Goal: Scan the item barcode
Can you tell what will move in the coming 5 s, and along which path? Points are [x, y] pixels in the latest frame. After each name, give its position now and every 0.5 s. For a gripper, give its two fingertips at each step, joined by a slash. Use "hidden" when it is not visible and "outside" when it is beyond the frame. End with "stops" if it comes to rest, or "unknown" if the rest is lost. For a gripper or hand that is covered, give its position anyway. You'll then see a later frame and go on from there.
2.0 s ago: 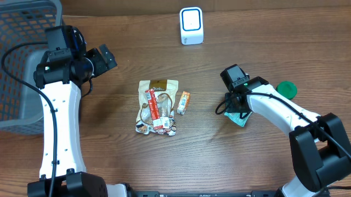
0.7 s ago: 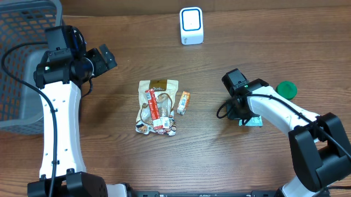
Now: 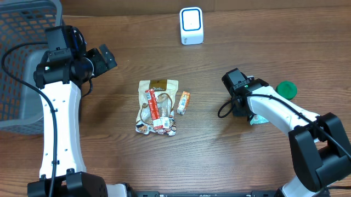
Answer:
teal packet: [258, 108] [258, 108] [262, 108] [267, 104] stops
robot's right gripper: [248, 109]/[249, 109] [240, 109]/[242, 109] [250, 112]/[252, 111] [240, 94]/[245, 94] [194, 86]/[216, 91] [175, 98]/[191, 101] [175, 96]/[190, 99] [177, 100]/[188, 102] [181, 101]/[186, 102] [198, 98]/[202, 97] [207, 106]/[211, 104]

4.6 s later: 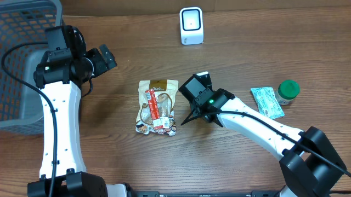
robot's right gripper: [202, 102]/[206, 101] [207, 106]/[211, 105] [200, 109]/[209, 106] [199, 112]/[207, 110] [199, 113]/[204, 112] [197, 117]/[207, 115] [196, 107]/[203, 105] [196, 104]/[201, 103] [191, 104]/[203, 101] [202, 104]/[210, 102] [202, 111]/[210, 109]

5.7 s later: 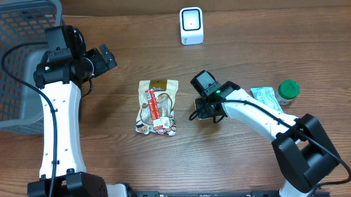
robot's right gripper: [202, 112]/[210, 110] [199, 114]/[207, 111] [200, 113]/[208, 111] [201, 112]/[206, 110] [202, 112]/[207, 110] [201, 113]/[208, 111] [196, 117]/[204, 113] [199, 107]/[211, 103] [206, 103]/[214, 101] [204, 107]/[210, 105] [207, 110]/[208, 110]

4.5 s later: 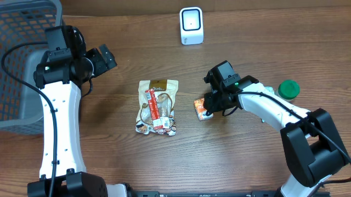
small orange tissue pack: [203, 109] [202, 105] [201, 102] [204, 74] [210, 31] hidden hidden [192, 3] [191, 11] [192, 7] [192, 6]
robot's right gripper: [204, 107]/[210, 105] [207, 110]/[208, 110] [205, 102]/[205, 102] [210, 87]/[210, 87] [223, 35]/[223, 35] [208, 14]/[208, 14] [198, 11]/[198, 11] [194, 7]/[194, 7] [191, 17]/[191, 17] [193, 11]/[193, 11] [202, 4]/[202, 4]

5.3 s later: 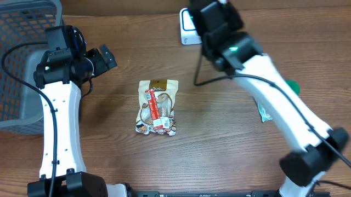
small orange tissue pack: hidden [256, 85] [265, 93] stops
robot's right gripper: [229, 18]/[229, 18] [260, 83]/[260, 83] [268, 92]/[268, 92] [264, 92]/[272, 91] [254, 89]/[266, 88] [236, 87]/[247, 88] [178, 99]/[187, 97] [150, 112]/[157, 108] [153, 117]/[161, 114] [153, 119]/[161, 116] [159, 119]/[159, 119]

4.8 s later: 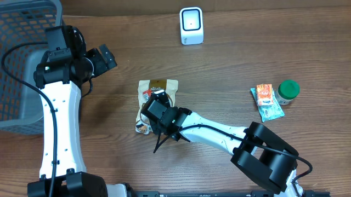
red stick sachet: [154, 109] [157, 105] [167, 103] [167, 109] [165, 116] [165, 113] [172, 85] [180, 57] [188, 32] [200, 26] [202, 28]
robot's right gripper: [156, 120]/[161, 118] [161, 115]/[162, 115] [175, 112]/[175, 112] [174, 116]/[174, 116] [172, 124]/[172, 124] [174, 123]/[174, 123] [190, 88]/[190, 88] [205, 53]/[205, 53] [200, 42]/[200, 42] [208, 35]/[208, 35] [211, 36]/[211, 36]

